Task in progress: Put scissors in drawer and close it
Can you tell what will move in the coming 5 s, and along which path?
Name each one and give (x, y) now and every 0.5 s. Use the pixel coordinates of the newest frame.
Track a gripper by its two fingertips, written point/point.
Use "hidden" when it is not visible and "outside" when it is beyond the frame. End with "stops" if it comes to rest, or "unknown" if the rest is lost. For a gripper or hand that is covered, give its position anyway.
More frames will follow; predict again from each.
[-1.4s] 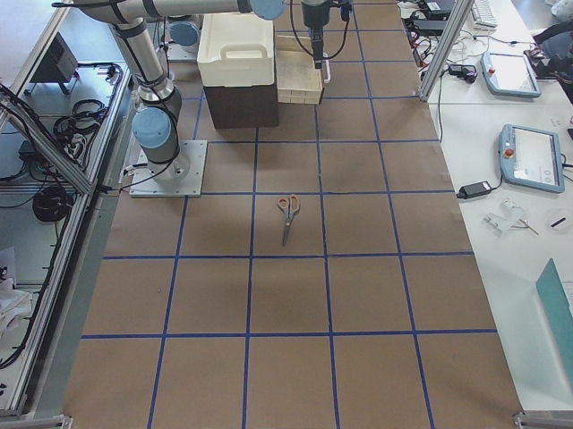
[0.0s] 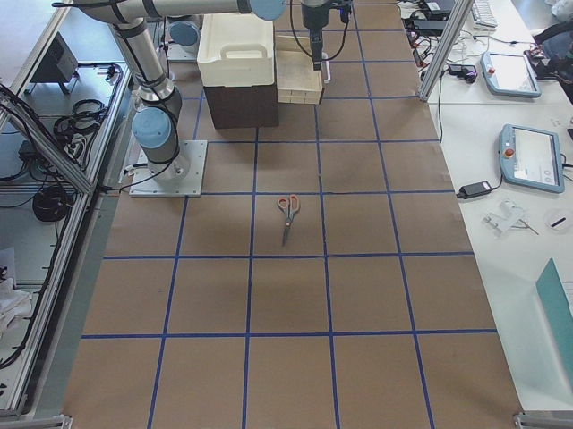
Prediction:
robot's right gripper: (317, 51)/(317, 69) (307, 73)/(313, 92) (292, 120)/(306, 141) (274, 177)/(294, 194) (263, 207)/(286, 218) (268, 218)/(292, 224) (268, 219)/(292, 223) (272, 219)/(296, 221) (274, 218)/(297, 219) stops

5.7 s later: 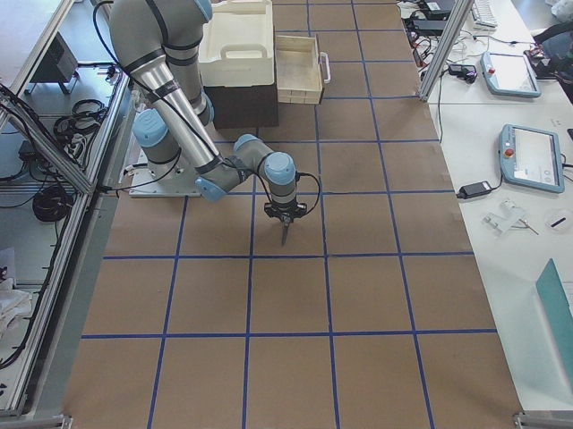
orange-handled scissors: (286, 216) (292, 216) (306, 202) (314, 171) (317, 127) (315, 99) (309, 81) (303, 67) (299, 61) stops
robot's right gripper: (283, 220)/(292, 220) (289, 220)/(297, 220) (301, 209)/(310, 209) (314, 176)/(323, 176) (312, 135)/(321, 135) (312, 97)/(320, 98) (305, 81)/(313, 82) (300, 71)/(308, 72) (296, 64)/(303, 64) stops

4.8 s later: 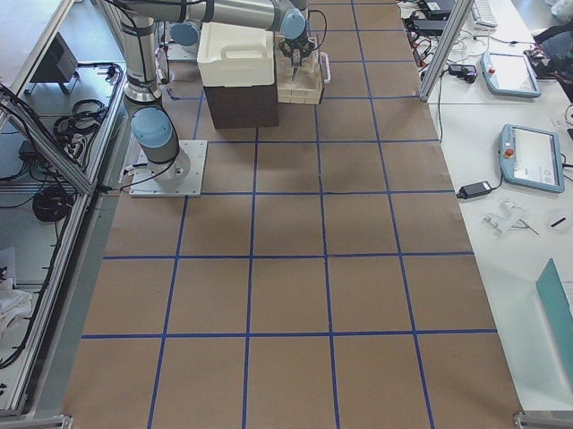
robot's left gripper: outside outside outside outside outside (347, 3)/(349, 15) (355, 29)/(357, 42) (348, 46)/(349, 59) (345, 53)/(346, 66) (340, 56)/(341, 69) (335, 56)/(335, 69)
robot's right gripper: (293, 65)/(300, 65) (288, 63)/(305, 64) (287, 59)/(309, 60) (295, 52)/(317, 54) (305, 53)/(326, 59) (309, 52)/(326, 63) (300, 46)/(306, 63) (297, 43)/(299, 60) (300, 45)/(302, 62) (302, 49)/(303, 66) (316, 47)/(317, 65)

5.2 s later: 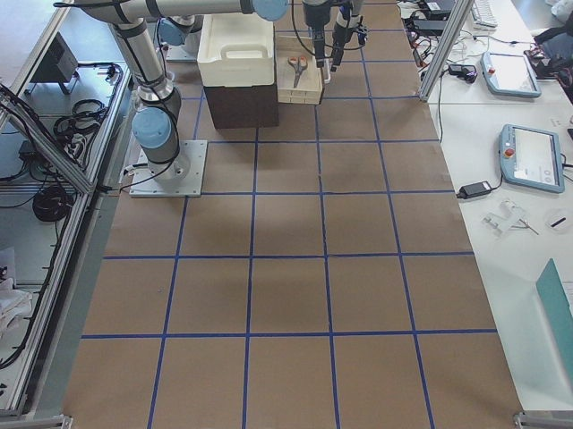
orange-handled scissors: (297, 70) (296, 70) (295, 70) (295, 70) (293, 70) (292, 70) (291, 70) (289, 69) (286, 69) (284, 69) hidden
wooden drawer with white handle: (298, 69) (297, 68) (296, 68) (295, 68) (293, 68) (292, 67) (291, 67) (289, 67) (286, 66) (283, 66) (276, 66)
robot's left gripper: (333, 56)/(333, 69) (330, 55)/(331, 68) (329, 53)/(329, 66) (327, 52)/(328, 65) (324, 50)/(324, 63) (328, 45)/(328, 58) (331, 49)/(331, 62) (326, 51)/(326, 65) (323, 49)/(323, 62) (318, 48)/(317, 62) (311, 45)/(310, 59)

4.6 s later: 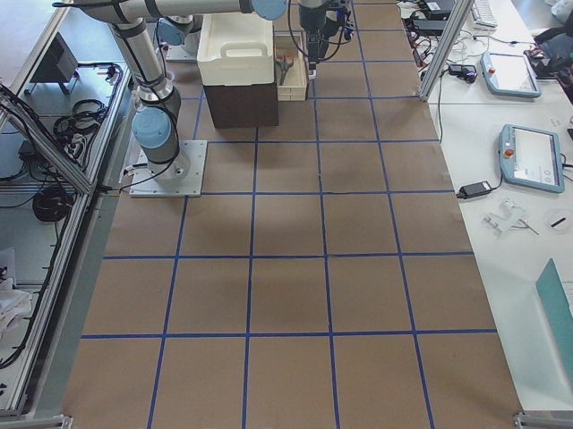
wooden drawer with white handle: (283, 66) (275, 66) (268, 66) (262, 66) (258, 66) stops
robot's left gripper: (317, 48)/(316, 61) (310, 45)/(309, 59) (302, 44)/(301, 58) (294, 42)/(293, 56) (291, 40)/(290, 54) (288, 39)/(287, 53) (286, 39)/(285, 53) (286, 35)/(284, 49) (300, 14)/(299, 29) outside/(314, 1) outside

